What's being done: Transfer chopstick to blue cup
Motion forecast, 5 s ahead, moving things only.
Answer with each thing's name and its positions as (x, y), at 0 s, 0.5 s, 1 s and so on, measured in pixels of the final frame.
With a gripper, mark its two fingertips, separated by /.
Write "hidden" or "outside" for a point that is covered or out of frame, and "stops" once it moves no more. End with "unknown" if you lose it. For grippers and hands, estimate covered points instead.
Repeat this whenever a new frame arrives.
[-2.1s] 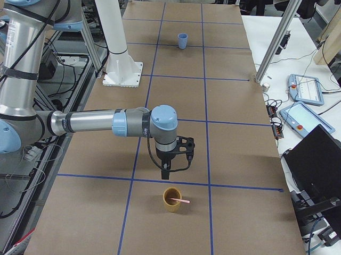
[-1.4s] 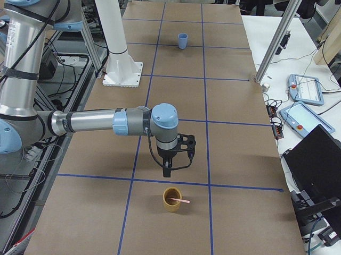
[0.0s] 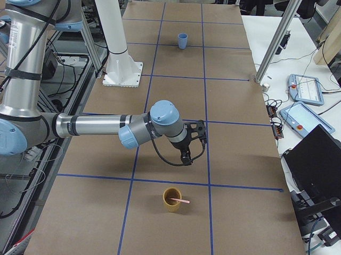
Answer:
blue cup: (183, 41) (183, 41) (183, 41) (183, 41) (182, 41) (181, 40) (181, 46) (182, 53) (180, 60) (178, 67) (176, 72)
robot's left gripper: outside (202, 12)/(199, 15) (193, 27)/(191, 32) (189, 32)/(186, 36) (185, 36)/(183, 40) (183, 38)/(183, 38) (186, 40)/(185, 40) (183, 50)/(183, 50) (178, 64)/(178, 64) (178, 67)/(178, 68) (179, 63)/(178, 67)
robot's right gripper: (188, 144)/(191, 163) (196, 132)/(195, 148) stops

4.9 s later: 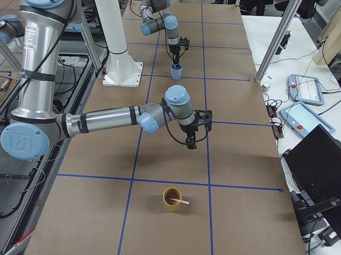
robot's left gripper: (178, 66)/(178, 68) (187, 46)/(184, 53) (204, 17)/(198, 22) outside/(203, 2) outside stops
robot's right gripper: (196, 132)/(195, 148) (196, 132)/(195, 148) (192, 139)/(190, 156) (177, 162)/(171, 181) (176, 188)/(165, 207) (189, 193)/(178, 211) (194, 191)/(184, 207) (191, 199)/(183, 212) (191, 199)/(190, 201) (190, 189)/(189, 191) (187, 183)/(186, 185)

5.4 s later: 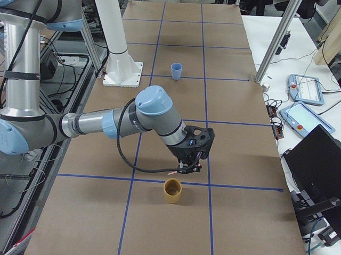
pink chopstick: (180, 171) (193, 127) (197, 89) (194, 68) (189, 62) (182, 63) (181, 64) (180, 65) stops
robot's left gripper: outside/(197, 1) outside outside outside outside outside outside outside outside outside outside
robot's right gripper: (200, 167)/(199, 169) (217, 129)/(217, 131) (215, 83)/(215, 84) (206, 59)/(205, 60) (198, 56)/(197, 57) (192, 60)/(191, 61) (192, 60)/(189, 62) (199, 51)/(192, 58) (215, 61)/(211, 70) (218, 97)/(219, 108) (202, 136)/(204, 151)

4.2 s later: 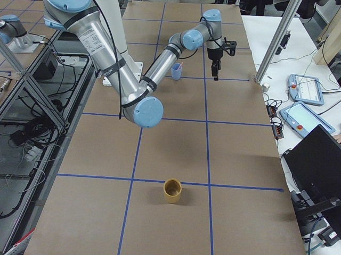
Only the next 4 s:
robot's right gripper: (218, 71)/(216, 81) (215, 110)/(217, 123) (193, 147)/(195, 164) (174, 164)/(174, 182) (171, 167)/(171, 185) (173, 163)/(173, 181) stops

